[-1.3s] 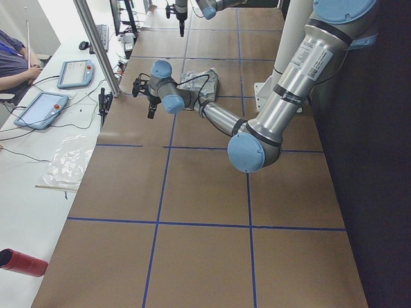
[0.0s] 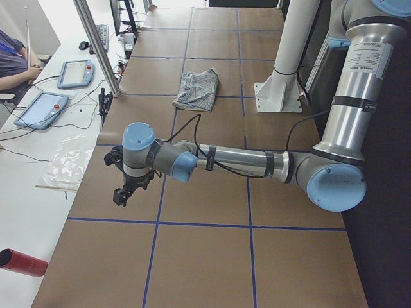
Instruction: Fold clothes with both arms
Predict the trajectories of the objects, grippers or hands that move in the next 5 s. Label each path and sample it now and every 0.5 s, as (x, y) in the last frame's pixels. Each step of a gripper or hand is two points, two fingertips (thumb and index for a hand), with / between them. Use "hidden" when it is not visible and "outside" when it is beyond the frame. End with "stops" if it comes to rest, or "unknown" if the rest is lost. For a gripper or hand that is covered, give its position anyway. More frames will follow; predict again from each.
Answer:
human hand on the left: (39, 66)/(43, 69) (39, 66)/(43, 69) (39, 66)/(43, 69) (39, 66)/(43, 69) (39, 66)/(43, 69) (39, 66)/(43, 69) (39, 66)/(43, 69) (31, 62)/(37, 65) (20, 56)/(30, 58) (11, 50)/(23, 53) (13, 50)/(23, 53)
robot's left gripper: (125, 205)/(144, 190) (144, 218)/(159, 199) (159, 229)/(171, 208) (160, 230)/(172, 209) (160, 230)/(172, 209) (160, 230)/(172, 209) (166, 229)/(173, 207) stops

